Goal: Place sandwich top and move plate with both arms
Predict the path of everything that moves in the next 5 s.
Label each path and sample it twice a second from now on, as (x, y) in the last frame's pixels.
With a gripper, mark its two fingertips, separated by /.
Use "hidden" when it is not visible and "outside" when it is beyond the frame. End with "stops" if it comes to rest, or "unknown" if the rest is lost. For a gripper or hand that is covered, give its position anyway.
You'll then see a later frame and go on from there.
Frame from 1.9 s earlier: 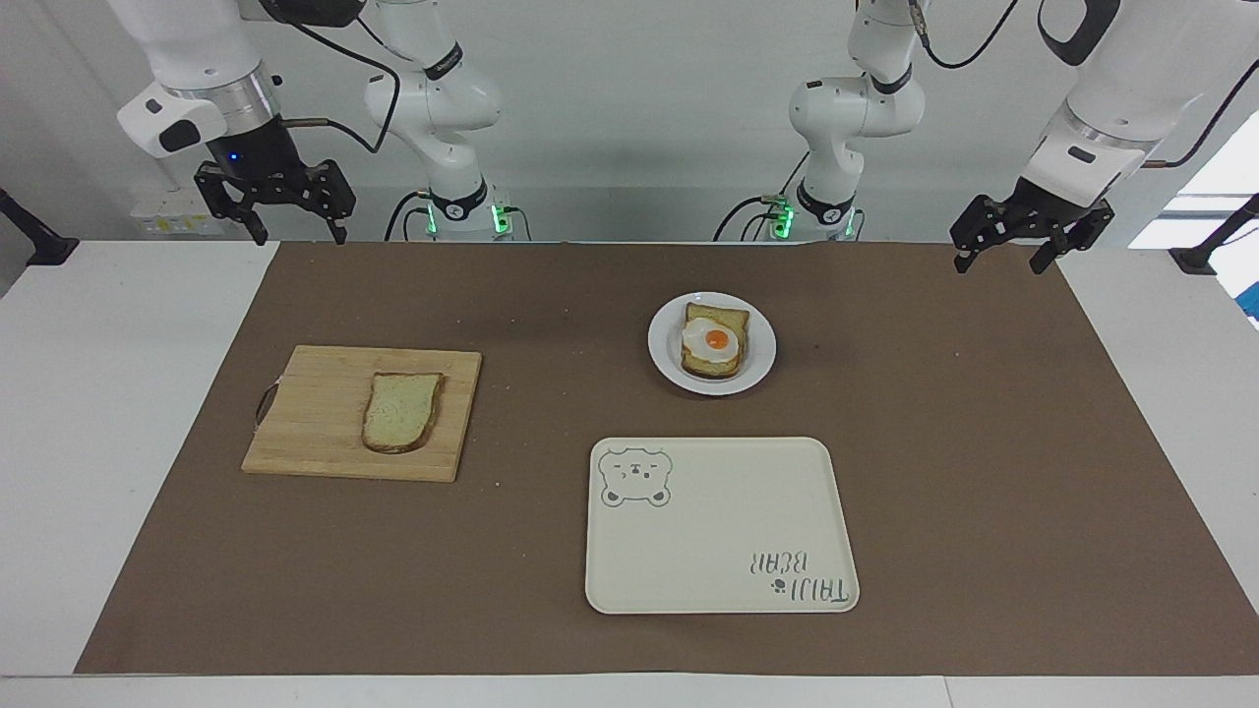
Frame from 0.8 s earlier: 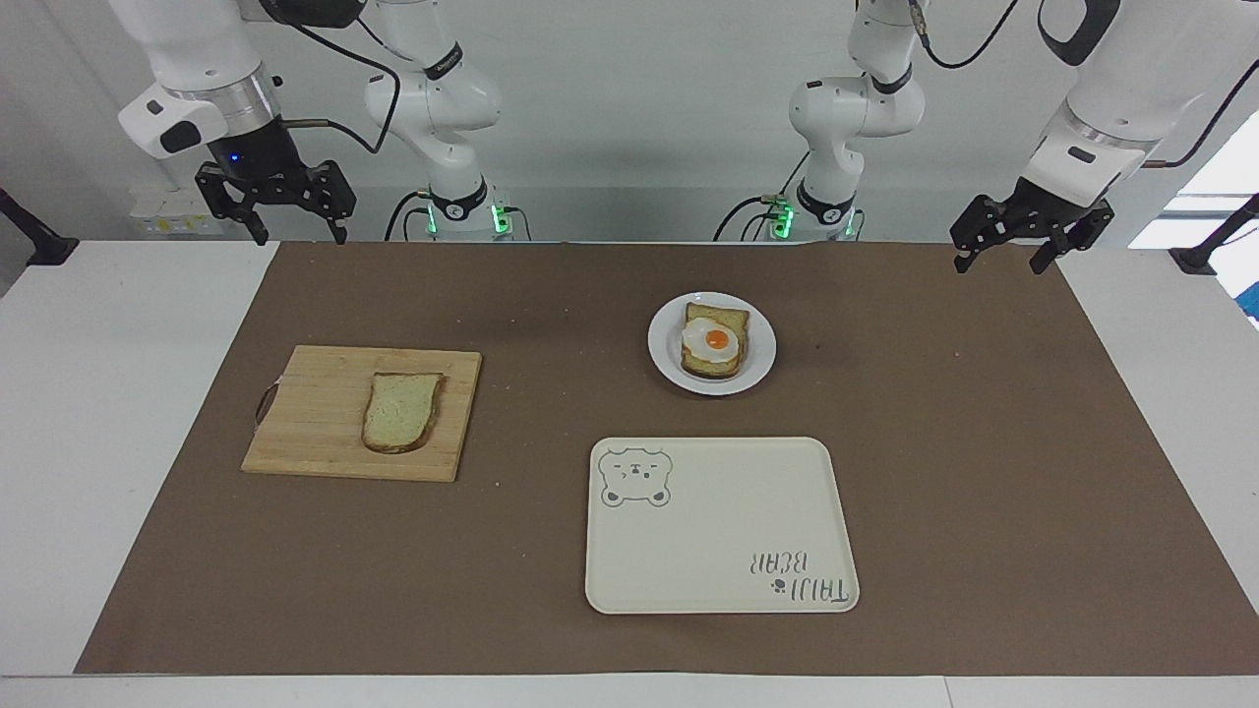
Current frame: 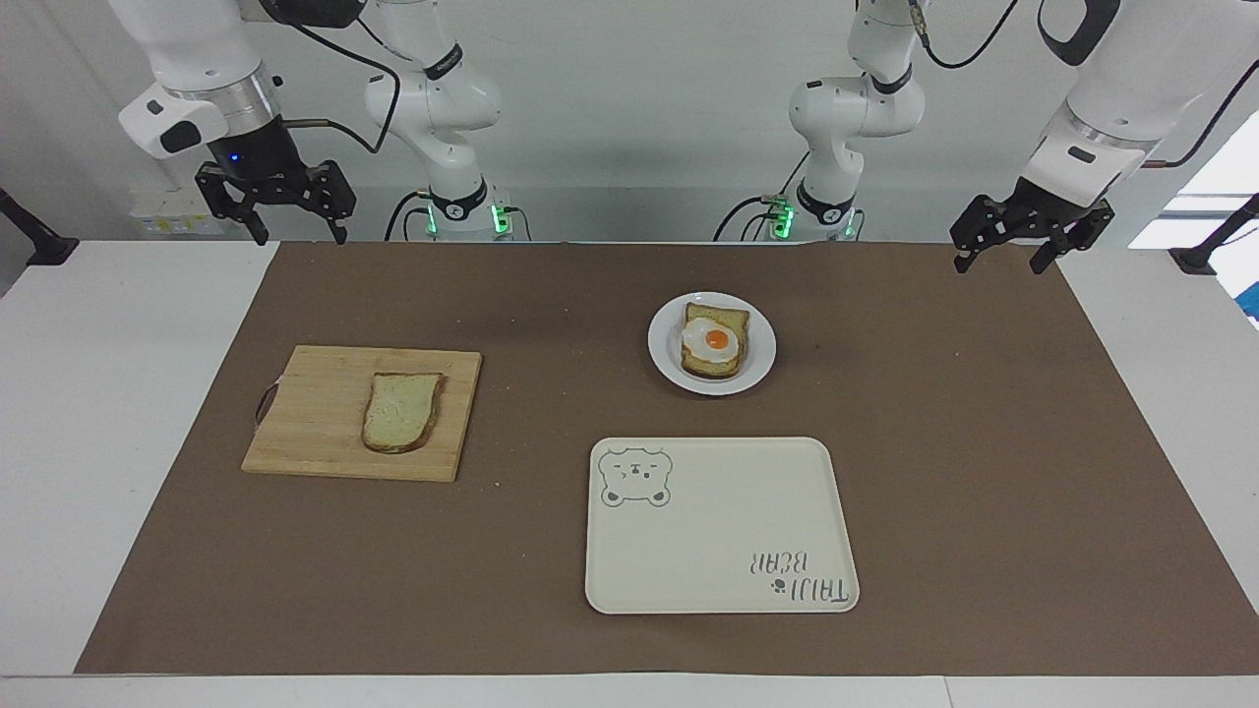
robot's right gripper: (266, 240)/(339, 239) (266, 240)/(340, 240) (267, 240)/(340, 239) (267, 240)/(340, 239) (270, 245)/(342, 244) (283, 285)/(353, 284) (301, 338)/(366, 337) (318, 388)/(379, 385) (338, 405)/(393, 401) (352, 414)/(404, 406) (350, 414)/(400, 407)

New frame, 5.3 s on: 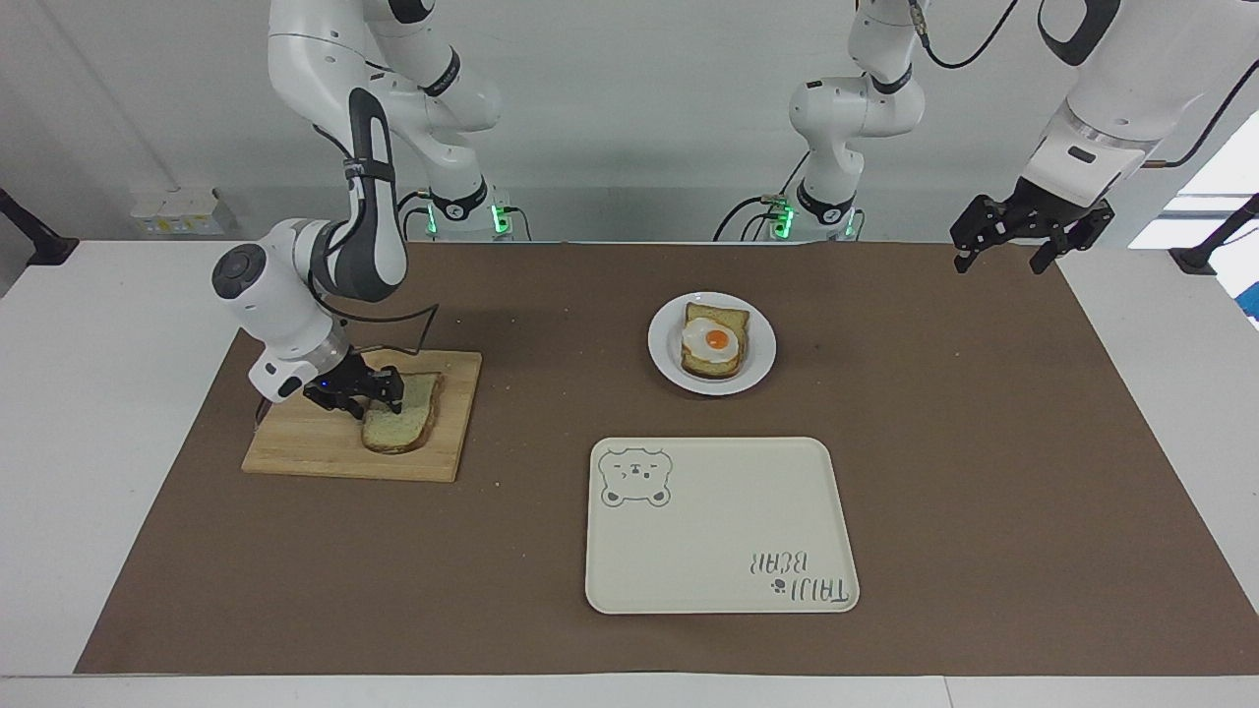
plain bread slice: (401, 411) (401, 411) (401, 413) (398, 401) (409, 377) (440, 353) (510, 331) (596, 312) (675, 312) (715, 324) (714, 328)
robot's right gripper: (362, 415)/(396, 410) (370, 415)/(387, 413) (374, 415)/(379, 414) (368, 406)/(374, 405) (379, 376)/(385, 374) (399, 356)/(405, 354) (474, 336)/(479, 334) (566, 311)/(571, 309) (651, 312)/(657, 310) (696, 321)/(701, 320) (686, 327)/(691, 326)

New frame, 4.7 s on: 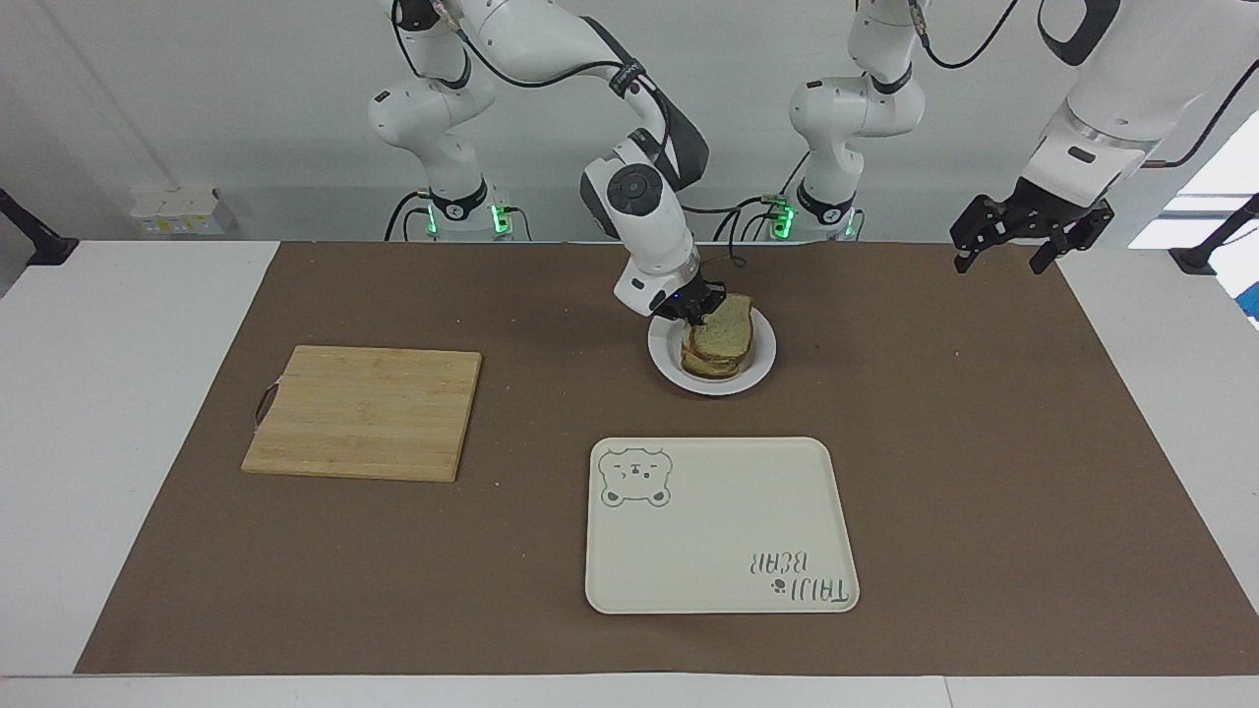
robot's left gripper: (963, 267)/(1034, 267) (963, 267)/(1034, 267) (958, 264)/(1028, 265) (889, 271)/(947, 281) (836, 303)/(884, 322) (784, 331)/(827, 348) (753, 341)/(788, 357) (744, 341)/(767, 353) (748, 349)/(753, 351) (752, 352)/(756, 354) (766, 348)/(769, 350)
robot's right gripper: (694, 324)/(699, 323) (685, 327)/(690, 326) (683, 330)/(687, 329) (652, 350)/(688, 339) (571, 366)/(627, 355) (490, 352)/(550, 348) (400, 320)/(460, 325) (350, 294)/(413, 302) (309, 244)/(378, 247) (287, 224)/(360, 227) (284, 225)/(357, 228)

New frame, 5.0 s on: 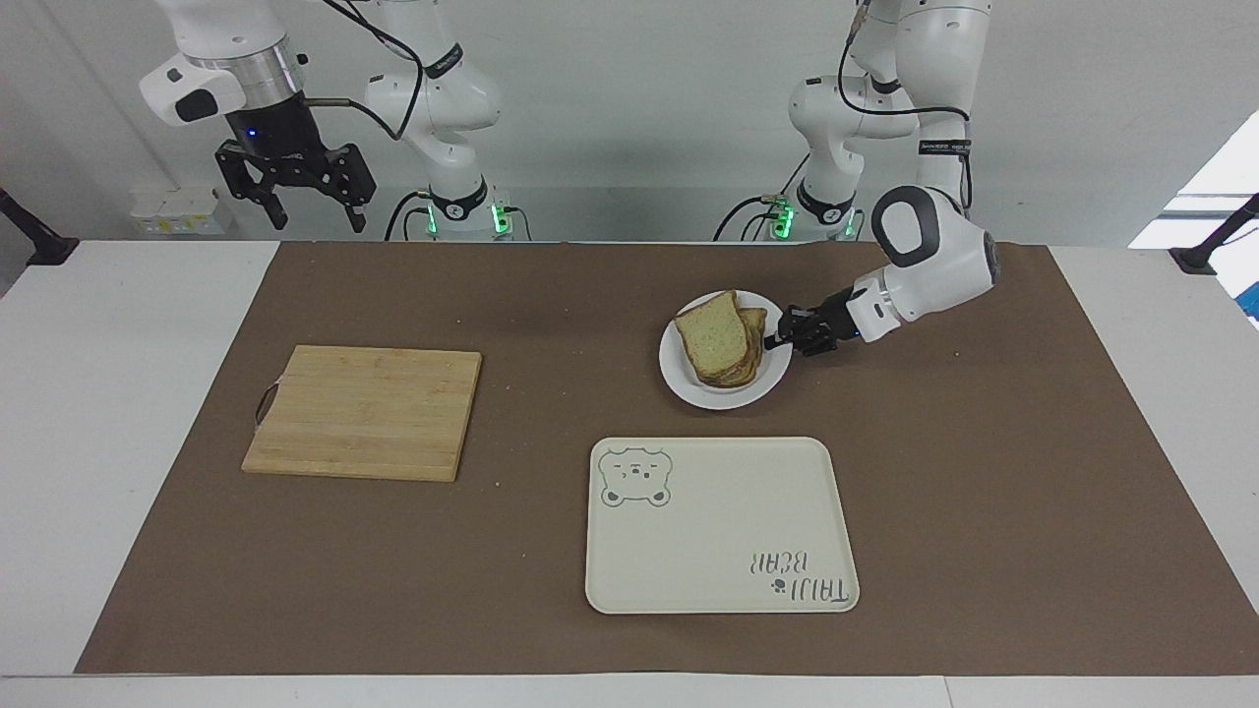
plain bread slice: (714, 336) (724, 337) (737, 370) (727, 447) (717, 500) stops
white round plate: (726, 350) (736, 351) (749, 386) (741, 465) (735, 519) (724, 521) stops
toast with fried egg: (730, 346) (740, 349) (753, 382) (743, 457) (735, 512) (724, 515) stops
robot's left gripper: (767, 348)/(769, 350) (780, 352)/(782, 354) (798, 385)/(800, 388) (790, 457)/(792, 459) (781, 507)/(783, 509) (771, 510)/(774, 512) (800, 508)/(821, 513) (849, 455)/(894, 463) (916, 405)/(976, 406) (963, 315)/(1030, 313) (961, 269)/(1029, 267)

